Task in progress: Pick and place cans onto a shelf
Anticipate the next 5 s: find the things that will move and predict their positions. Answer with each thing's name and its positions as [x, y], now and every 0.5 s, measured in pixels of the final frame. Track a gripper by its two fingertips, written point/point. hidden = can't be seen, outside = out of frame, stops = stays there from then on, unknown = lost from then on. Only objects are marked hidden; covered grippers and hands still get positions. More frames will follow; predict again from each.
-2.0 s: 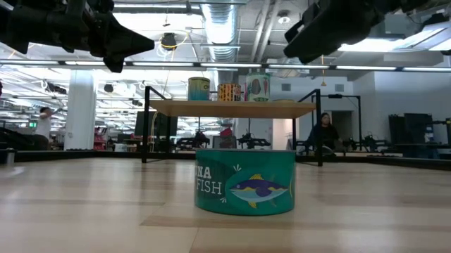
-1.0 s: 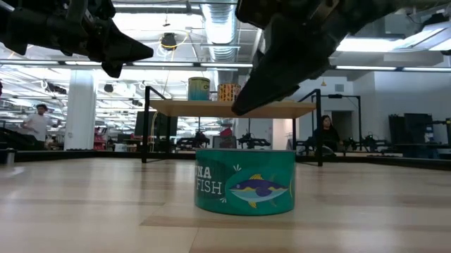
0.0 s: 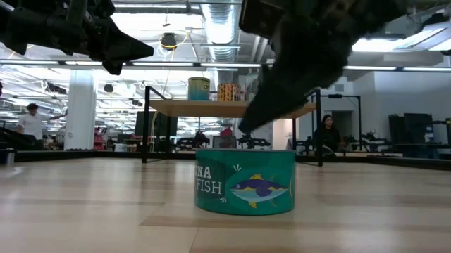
green tuna fish can: [245, 181] [230, 183] [234, 161] [258, 124] [270, 114] [282, 103] [290, 96] stops
robot's right gripper: [251, 119]/[245, 130] [243, 147]/[240, 154] [225, 171]/[224, 173] [251, 66]/[251, 68] [289, 55]/[289, 56] [293, 89]/[293, 89] [289, 97]/[290, 97] [290, 94]/[294, 94] [294, 69]/[299, 71] [310, 43]/[310, 43] [341, 34]/[340, 34]

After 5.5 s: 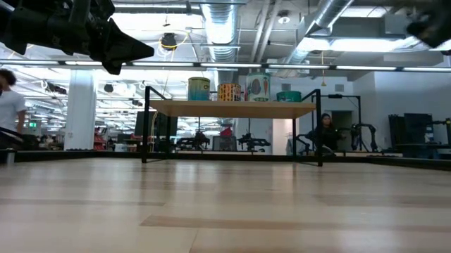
blue and yellow cherry can: hidden hidden hidden hidden hidden hidden hidden [288, 87] [263, 116] [231, 129] [230, 138]
robot's right gripper: [430, 42]/[430, 42] outside outside outside outside outside outside [353, 60]/[353, 60] [273, 91]/[273, 92] [245, 107]/[245, 107] [244, 108]/[246, 110]

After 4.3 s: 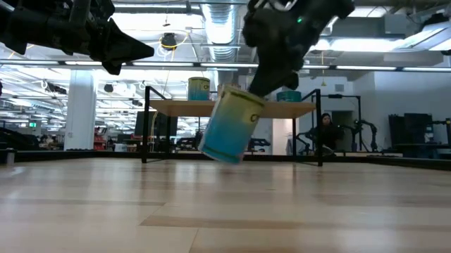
blue and yellow cherry can: [232, 125] [231, 134] [229, 138] [228, 138] [228, 138] [228, 138] [228, 138] [227, 138] [225, 138] [221, 130] [202, 91]
robot's left gripper: [153, 52]/[153, 52] [153, 52]/[153, 52] [153, 52]/[153, 52] [151, 49]/[151, 49] [166, 44]/[166, 44] [215, 41]/[215, 41] [238, 76]/[239, 75] [234, 90]/[236, 91] [233, 106]/[235, 107] [230, 111]/[230, 111] [207, 60]/[207, 60]
robot's right gripper: [250, 98]/[250, 98] [245, 108]/[246, 109] [238, 96]/[241, 100] [283, 47]/[283, 48] [327, 60]/[327, 60] [344, 70]/[344, 70] [347, 75]/[347, 75] [348, 78]/[348, 79] stops

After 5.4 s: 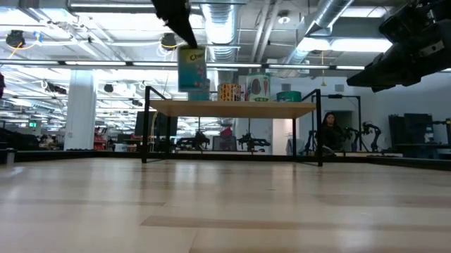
blue and yellow cherry can: [192, 68] [193, 75] [194, 82] [196, 84] stops
robot's left gripper: [196, 45]/[196, 45] [199, 59]/[199, 59] [197, 64]/[197, 64] [199, 67]/[199, 67] [202, 70]/[202, 70] [204, 68]/[204, 68] [203, 68]/[205, 68] [208, 55]/[209, 54] [200, 75]/[200, 75] stops

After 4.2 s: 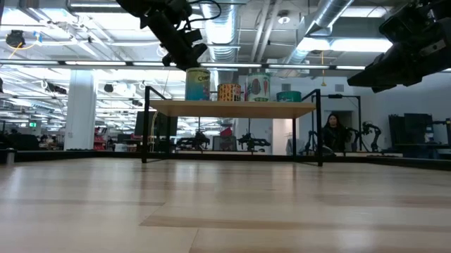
robot's left gripper: [201, 77]/[201, 77] [201, 79]/[201, 79] [201, 78]/[201, 78] [197, 81]/[197, 81] [201, 81]/[201, 81] [203, 78]/[203, 78] [219, 51]/[219, 51] [180, 52]/[180, 52] [140, 59]/[140, 59] [122, 55]/[122, 55] [123, 63]/[123, 63]
robot's right gripper: [350, 81]/[349, 81] [350, 81]/[349, 82] [350, 81]/[349, 82] [350, 81]/[349, 82] [350, 81]/[349, 82] [349, 81]/[349, 82] [349, 80]/[349, 80] [351, 65]/[351, 65] [363, 38]/[363, 38] [358, 51]/[357, 51] [347, 56]/[347, 56]

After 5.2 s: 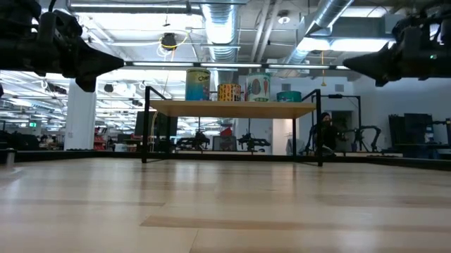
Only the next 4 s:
robot's right gripper: [344, 62]/[344, 62] [341, 96]/[342, 96] [341, 101]/[341, 101] stops

